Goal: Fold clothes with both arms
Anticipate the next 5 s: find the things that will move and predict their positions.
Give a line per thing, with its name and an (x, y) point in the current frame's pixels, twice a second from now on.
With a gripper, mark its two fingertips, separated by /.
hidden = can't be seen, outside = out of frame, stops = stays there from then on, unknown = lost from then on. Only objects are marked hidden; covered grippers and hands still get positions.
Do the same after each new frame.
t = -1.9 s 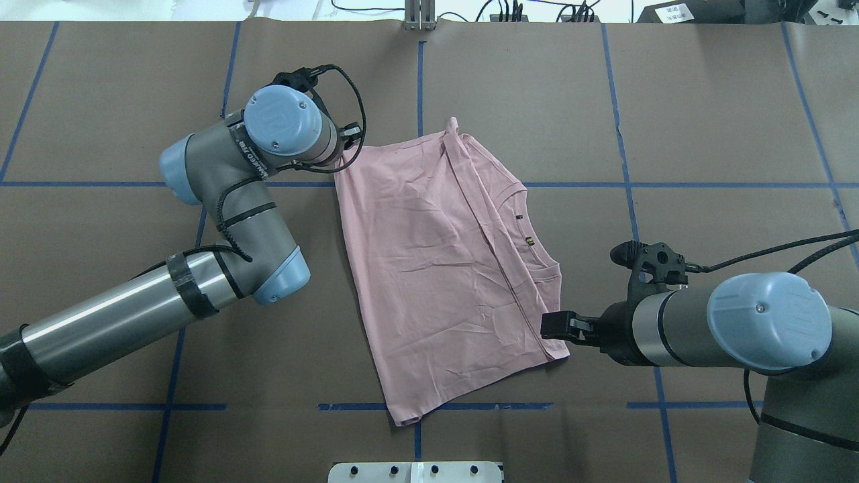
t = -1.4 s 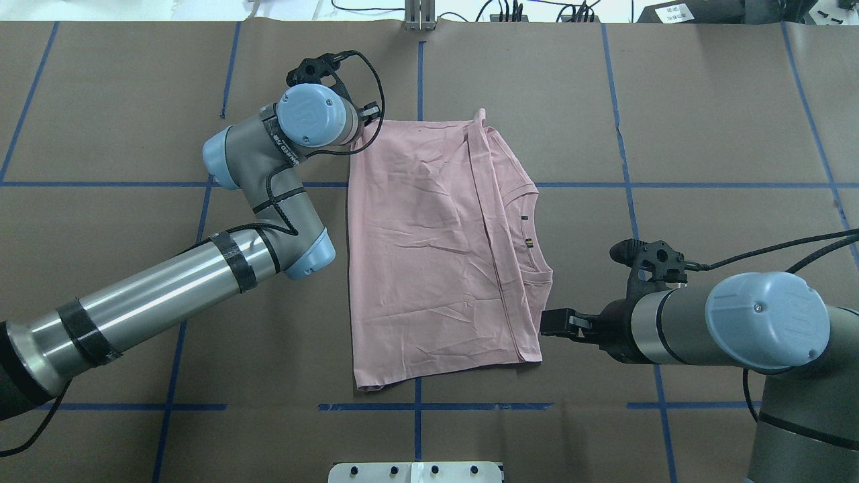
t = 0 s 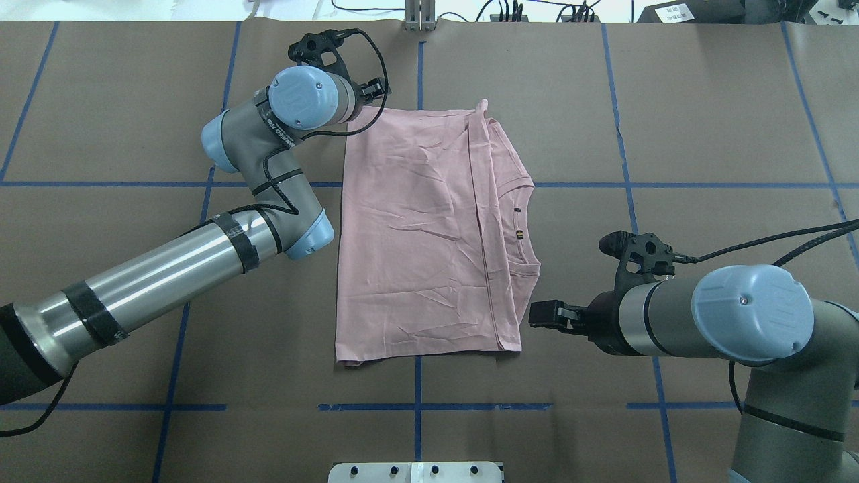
robot's left gripper: (339, 109)/(376, 96) (314, 176)/(360, 155) (320, 309)/(363, 277) (327, 384)/(369, 348) (326, 382)/(367, 348) (326, 375)/(363, 343) (331, 371)/(360, 347) (348, 357)/(350, 356) (354, 352)/(355, 351) (356, 350)/(357, 349) (357, 344)/(358, 343)
robot's right gripper: (534, 320)/(587, 333) (535, 315)/(588, 328) (539, 307)/(591, 321) (540, 304)/(592, 318) (539, 302)/(591, 316) (539, 302)/(591, 316) (540, 299)/(593, 313) (541, 296)/(593, 311) (538, 293)/(589, 310) (499, 292)/(548, 316) (482, 307)/(528, 332)

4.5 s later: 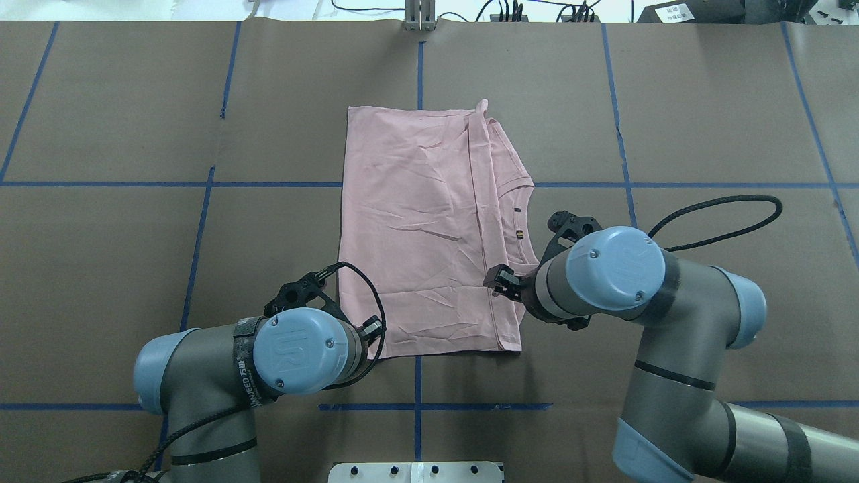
pink shirt: (432, 232) (432, 232) (432, 232) (432, 232) (433, 235) (431, 236) (430, 239) (426, 254) (422, 273) (424, 251) (425, 239)
robot's left gripper: (356, 350)/(357, 349) (357, 344)/(358, 343) (358, 342)/(359, 341) (357, 341)/(358, 341) (357, 342)/(358, 341) (357, 342)/(358, 341) (355, 346)/(356, 345) (346, 379)/(347, 379) (342, 401)/(343, 400) (338, 332)/(339, 331) (338, 271)/(339, 271)
robot's right gripper: (498, 293)/(546, 317) (482, 307)/(527, 333) (483, 314)/(528, 340) (486, 315)/(529, 339) (500, 325)/(510, 330) (494, 325)/(497, 326) (492, 322)/(494, 323) (491, 335)/(493, 336) (486, 353)/(489, 354) (487, 298)/(489, 299) (474, 250)/(476, 251)

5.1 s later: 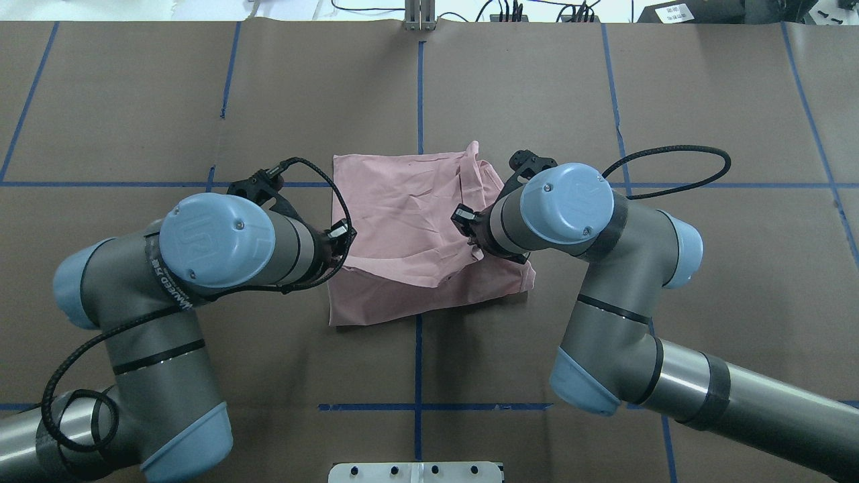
pink shirt: (425, 237) (425, 225) (427, 205) (429, 195) stops
robot's left gripper: (336, 261)/(337, 260) (342, 206)/(342, 205) (332, 165)/(333, 165) (294, 132)/(315, 113) (280, 134)/(317, 106) (173, 85)/(221, 67) outside/(55, 52) outside outside outside outside
robot's right gripper: (473, 242)/(475, 244) (467, 199)/(469, 201) (475, 168)/(477, 170) (482, 107)/(503, 123) (505, 71)/(543, 98) (619, 46)/(666, 63) (782, 92)/(842, 88) outside outside outside outside

